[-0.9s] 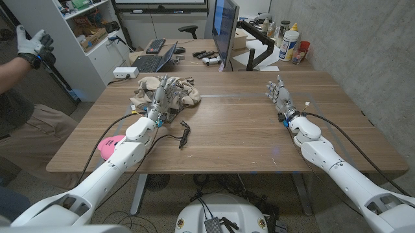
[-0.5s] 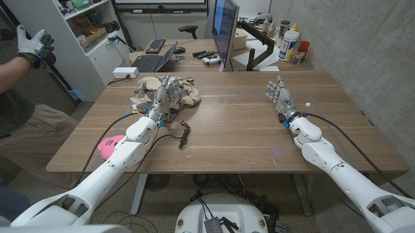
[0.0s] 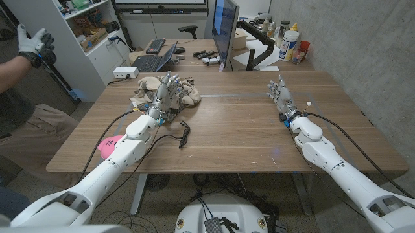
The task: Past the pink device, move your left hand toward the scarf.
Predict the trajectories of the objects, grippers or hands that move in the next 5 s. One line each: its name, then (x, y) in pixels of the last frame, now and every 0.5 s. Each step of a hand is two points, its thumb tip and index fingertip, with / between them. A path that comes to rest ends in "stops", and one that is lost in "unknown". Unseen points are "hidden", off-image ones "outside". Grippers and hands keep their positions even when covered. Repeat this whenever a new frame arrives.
left robot hand: (170, 71)/(178, 75) (170, 67)/(178, 71) (167, 64)/(175, 67) (163, 62)/(171, 64) (161, 61)/(166, 62) (164, 64)/(163, 60) (168, 65)/(165, 60) (172, 67)/(167, 61) (175, 68)/(167, 60) (174, 68)/(164, 58) (172, 68)/(161, 57)

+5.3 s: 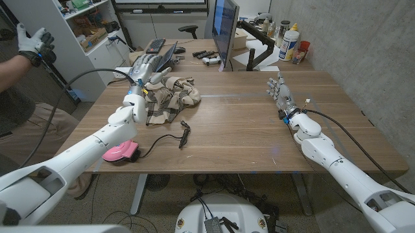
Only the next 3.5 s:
left robot hand: (171, 69)/(160, 56) (169, 67)/(160, 56) (170, 67)/(160, 56) (173, 68)/(162, 57) (174, 69)/(163, 59) (175, 69)/(164, 60) (176, 70)/(165, 62) (177, 71)/(166, 63)
gloved human hand on the left: outside outside outside (4, 34)/(1, 23) (7, 35)/(5, 24) (10, 36)/(8, 25) (12, 37)/(10, 27) (13, 38)/(11, 28)

